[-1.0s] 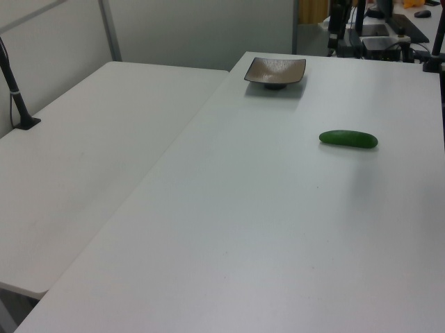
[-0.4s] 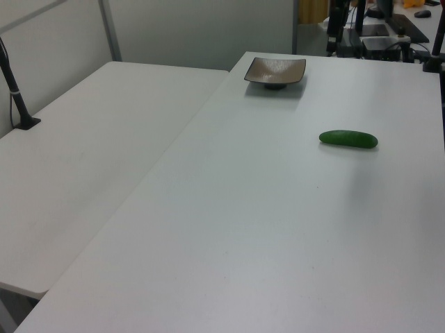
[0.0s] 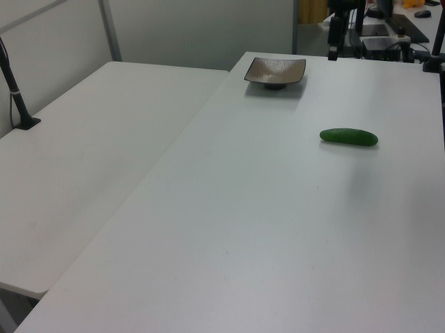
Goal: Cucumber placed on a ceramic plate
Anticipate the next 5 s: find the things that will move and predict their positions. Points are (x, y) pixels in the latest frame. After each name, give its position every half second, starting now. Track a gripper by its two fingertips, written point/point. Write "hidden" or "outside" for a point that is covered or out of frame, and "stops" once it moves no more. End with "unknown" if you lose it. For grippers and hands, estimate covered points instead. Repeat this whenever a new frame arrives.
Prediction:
green cucumber: (349, 137) (348, 138) (348, 138) (349, 137) (349, 137) (349, 137) (349, 137) (350, 131) (350, 94) (347, 78) (334, 68)
gripper: (339, 51)/(333, 61) (347, 67)/(343, 80) (359, 85)/(358, 97) (354, 109)/(355, 122) (349, 121)/(348, 136) (349, 129)/(348, 144) (351, 135)/(351, 145) (352, 132)/(351, 140) (353, 96)/(352, 103) (350, 79)/(349, 86) (338, 69)/(336, 75)

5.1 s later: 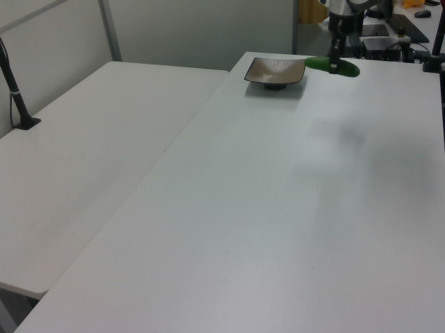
green cucumber: (332, 67) (317, 61) (301, 57) (285, 53) (279, 53) (273, 67) stops
gripper: (336, 68)/(334, 74) (319, 61)/(316, 67) (304, 56)/(300, 63) (288, 52)/(283, 60) (283, 53)/(278, 60) (283, 53)/(276, 64) (285, 44)/(275, 60) (298, 24)/(289, 39) (326, 22)/(315, 32) (351, 24)/(339, 33) (348, 47)/(340, 58)

